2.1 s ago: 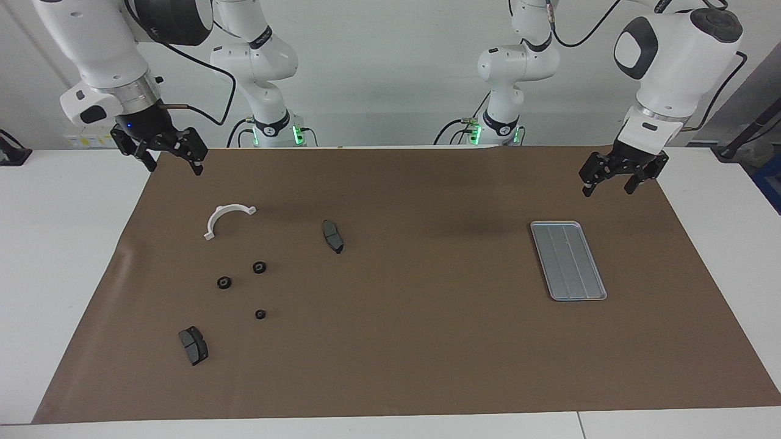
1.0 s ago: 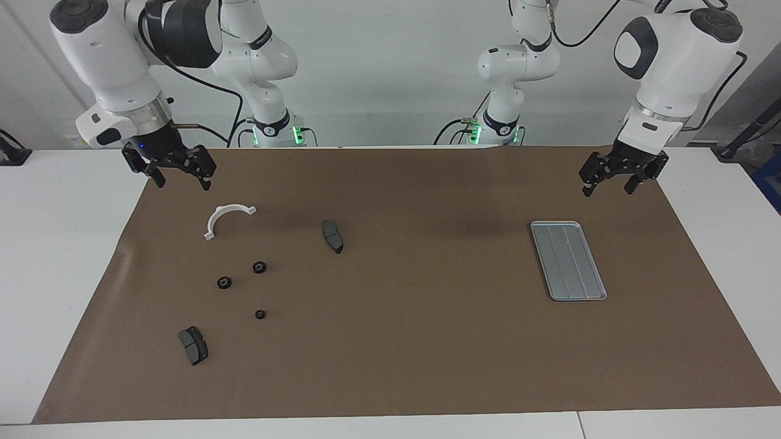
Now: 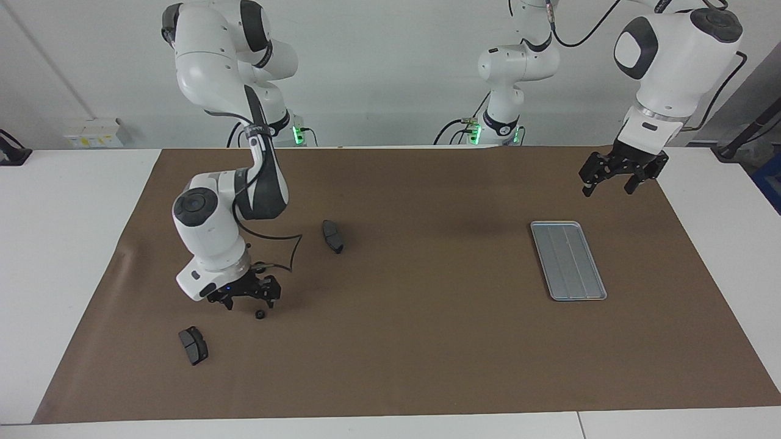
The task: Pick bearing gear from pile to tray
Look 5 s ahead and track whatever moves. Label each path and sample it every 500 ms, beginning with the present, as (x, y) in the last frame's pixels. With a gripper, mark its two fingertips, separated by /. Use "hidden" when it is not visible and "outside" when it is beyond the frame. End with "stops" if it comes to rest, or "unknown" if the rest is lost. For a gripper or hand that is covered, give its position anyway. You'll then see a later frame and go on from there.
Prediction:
small black bearing gear: (260, 313) (260, 313) (260, 313) (260, 313) (260, 314) (259, 314) (314, 281) (382, 251) (410, 247) stops
robot's right gripper: (232, 307)/(269, 306) (237, 314)/(273, 313) (248, 313)/(268, 312) (249, 315)/(267, 314) (251, 315)/(264, 314) (254, 315)/(263, 315) (303, 278)/(312, 278) (382, 244)/(391, 246) (407, 248)/(415, 250) (409, 249)/(417, 251) (395, 246)/(426, 254)

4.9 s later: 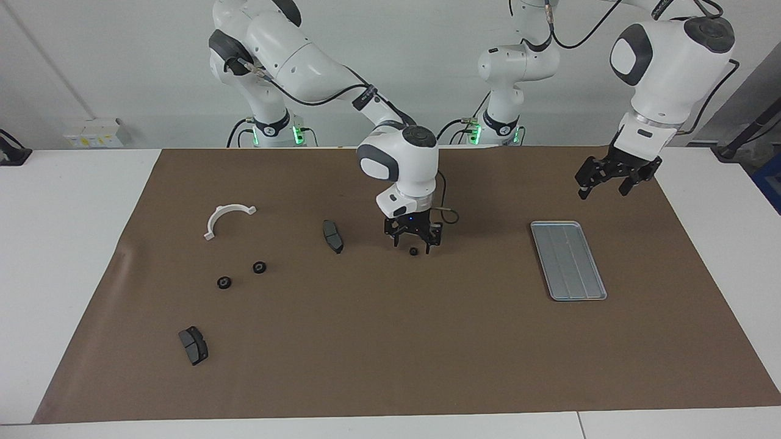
small black bearing gear: (414, 251) (414, 251) (414, 251) (414, 251) (414, 251) (414, 251) (414, 251) (414, 251) (489, 280) (559, 272) (559, 272)
black bearing gear: (225, 283) (225, 283) (225, 283) (225, 283) (225, 283) (225, 283) (225, 283) (225, 283) (226, 282) (293, 260) (364, 241)
robot's left gripper: (586, 195)/(624, 191) (526, 220)/(561, 214) (456, 240)/(490, 234) (405, 259)/(437, 255) (396, 256)/(428, 252) (399, 255)/(422, 252) (408, 255)/(416, 255) (415, 260)/(423, 259) (509, 283)/(518, 282) (555, 275)/(564, 276) (556, 272)/(571, 272)
robot's right gripper: (398, 246)/(426, 253) (350, 245)/(385, 255) (259, 261)/(299, 264) (210, 276)/(249, 270) (207, 287)/(244, 277) (209, 286)/(240, 276) (216, 286)/(233, 280) (218, 286)/(231, 282) (223, 280)/(237, 278) (284, 260)/(297, 261) (354, 242)/(367, 244)

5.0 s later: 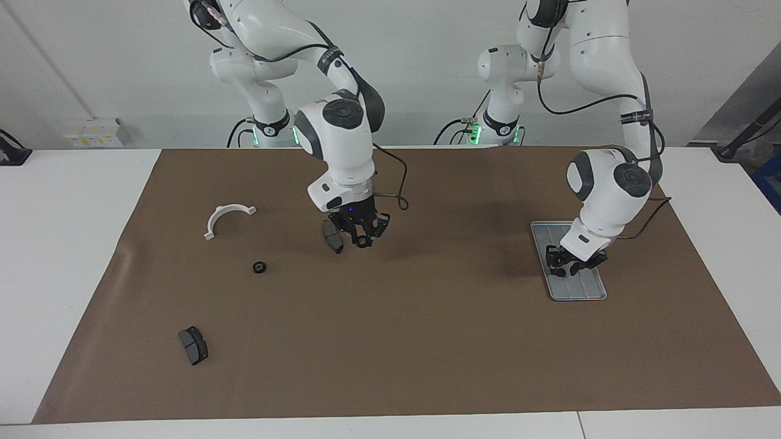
black bearing gear: (364, 241) (402, 251) (409, 259) (407, 259) (406, 260) (406, 260) (406, 260) (406, 260) (406, 260) (406, 260) (424, 268)
robot's left gripper: (556, 272)/(571, 272) (545, 272)/(580, 274) (525, 275)/(559, 274) (504, 275)/(537, 273) (471, 277)/(505, 274) (414, 274)/(448, 273) (399, 267)/(432, 269) (394, 262)/(425, 264) (392, 257)/(419, 259) (400, 259)/(412, 260) (405, 262)/(417, 262)
robot's right gripper: (354, 242)/(367, 244) (394, 252)/(406, 255) (402, 259)/(414, 262) (392, 256)/(418, 263) (340, 256)/(376, 264) (257, 261)/(297, 260) (239, 271)/(274, 260) (245, 271)/(277, 259) (247, 270)/(267, 262) stops

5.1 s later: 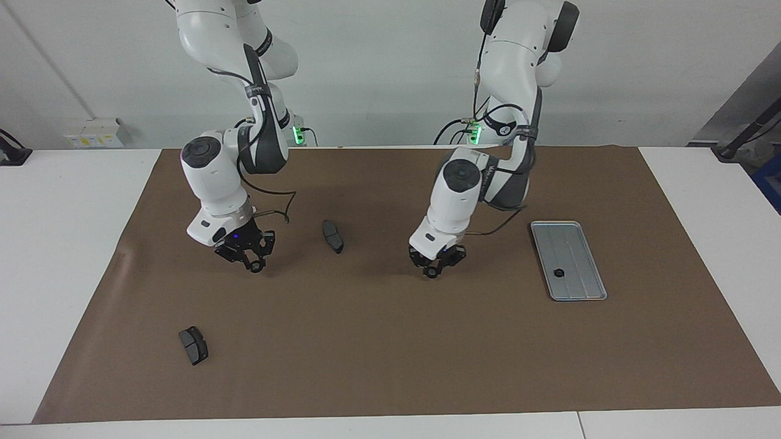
black bearing gear: (431, 272) (501, 289) (539, 277) (562, 249) stops
black bearing gear: (255, 267) (276, 253) (322, 246) (389, 246) (400, 256) stops
robot's left gripper: (420, 269)/(432, 269) (513, 291)/(526, 290) (560, 257)/(573, 259) (556, 245)/(574, 248) (544, 249)/(578, 253) (498, 260)/(532, 260) (424, 266)/(458, 265) (397, 262)/(430, 262) (389, 259)/(415, 260) (391, 261)/(413, 262) (404, 266)/(416, 266)
robot's right gripper: (249, 268)/(262, 265) (282, 248)/(296, 247) (354, 238)/(367, 240) (389, 249)/(401, 252) (396, 255)/(408, 258) (386, 255)/(412, 261) (314, 261)/(351, 269) (243, 251)/(284, 257) (177, 213)/(219, 216) (151, 164)/(194, 167) (153, 163)/(195, 166)

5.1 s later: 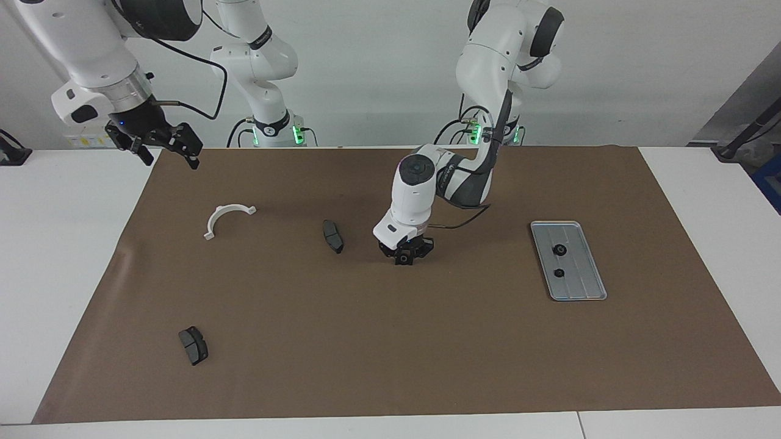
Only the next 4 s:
black bearing gear: (403, 260) (509, 282) (572, 269) stops
robot's left gripper: (410, 269)/(422, 269) (506, 284)/(520, 283) (572, 269)/(585, 270) (564, 266)/(595, 268) (580, 236)/(618, 239) (599, 181)/(642, 184) (599, 164)/(643, 167) (599, 165)/(643, 167) (589, 167)/(630, 168)

